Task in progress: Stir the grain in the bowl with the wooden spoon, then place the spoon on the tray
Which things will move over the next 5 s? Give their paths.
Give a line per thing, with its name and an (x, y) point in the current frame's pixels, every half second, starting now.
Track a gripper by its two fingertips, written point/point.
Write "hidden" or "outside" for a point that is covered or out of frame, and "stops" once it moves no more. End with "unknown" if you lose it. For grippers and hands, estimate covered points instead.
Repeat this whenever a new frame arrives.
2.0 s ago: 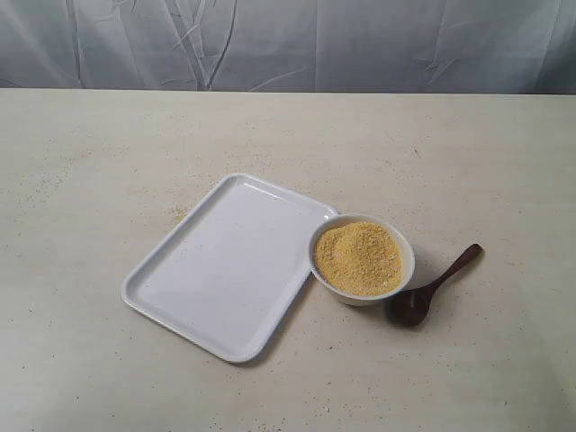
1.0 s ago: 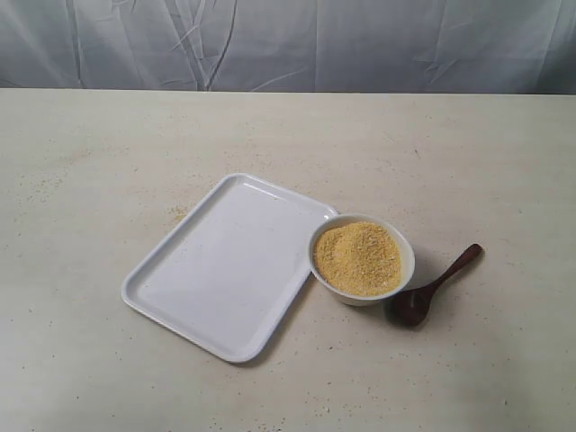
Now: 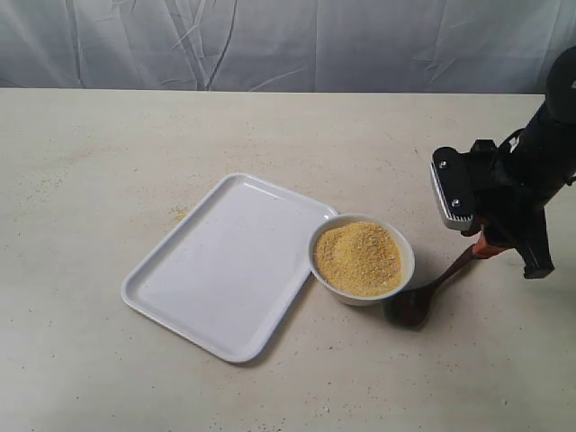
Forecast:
dark wooden spoon: (432, 288) (432, 288) (428, 287) (442, 254) (395, 179) (355, 218) (359, 217) stops
white bowl of yellow grain: (362, 259) (362, 259) (362, 259) (343, 235) stops
white rectangular tray: (230, 266) (230, 266) (230, 266) (212, 250) stops
robot's right gripper: (479, 257)/(467, 229) (472, 266)/(458, 240) (467, 275)/(457, 258) (488, 240)/(481, 229) (450, 168)/(446, 156) (405, 199)/(398, 181) (405, 161)/(404, 131) (473, 98)/(473, 98) (409, 164)/(409, 164) (457, 63)/(457, 63) (396, 135)/(400, 149)

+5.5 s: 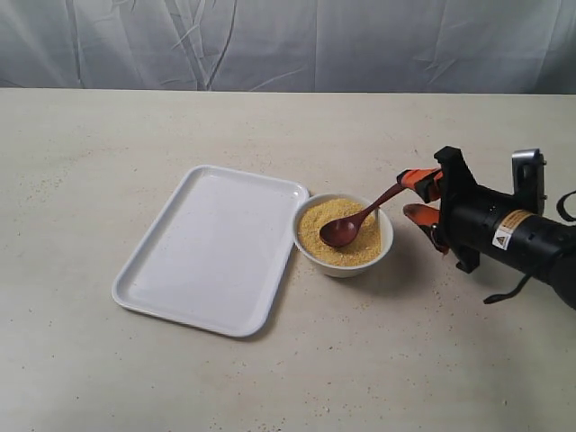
dark wooden spoon: (362, 216) (368, 222) (375, 217) (366, 200) (348, 182) (343, 156) (346, 145) (343, 150) (353, 177) (333, 162) (324, 121)
robot's right gripper: (403, 175)/(413, 208) (394, 171)/(401, 201) (396, 169)/(397, 175) (404, 97)/(408, 100) (333, 113)/(338, 112) (318, 96)/(323, 95) (312, 120)/(317, 118) (309, 128)/(314, 126) (322, 127)/(327, 124) (307, 107)/(312, 105) (305, 47)/(311, 47)

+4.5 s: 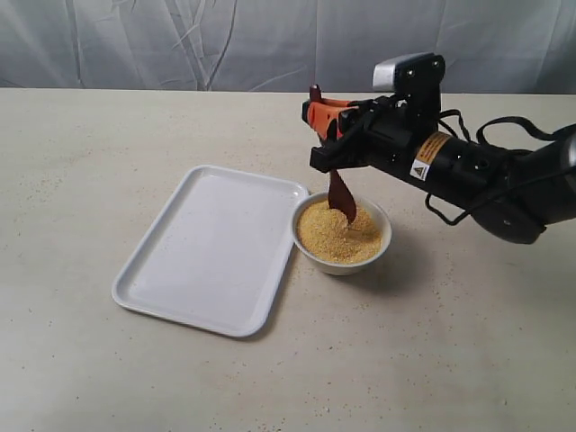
dark wooden spoon: (333, 162) (324, 121) (234, 143) (194, 214) (204, 232) (221, 235) (226, 231) stops
robot's right gripper: (307, 107)/(312, 105) (305, 47)/(311, 47) (172, 62)/(179, 66) (176, 159)/(182, 161) (178, 179)/(184, 180) (188, 183)/(213, 187) (207, 179)/(232, 177) (155, 118)/(155, 118) outside (411, 93)/(411, 93) (531, 96)/(531, 96)

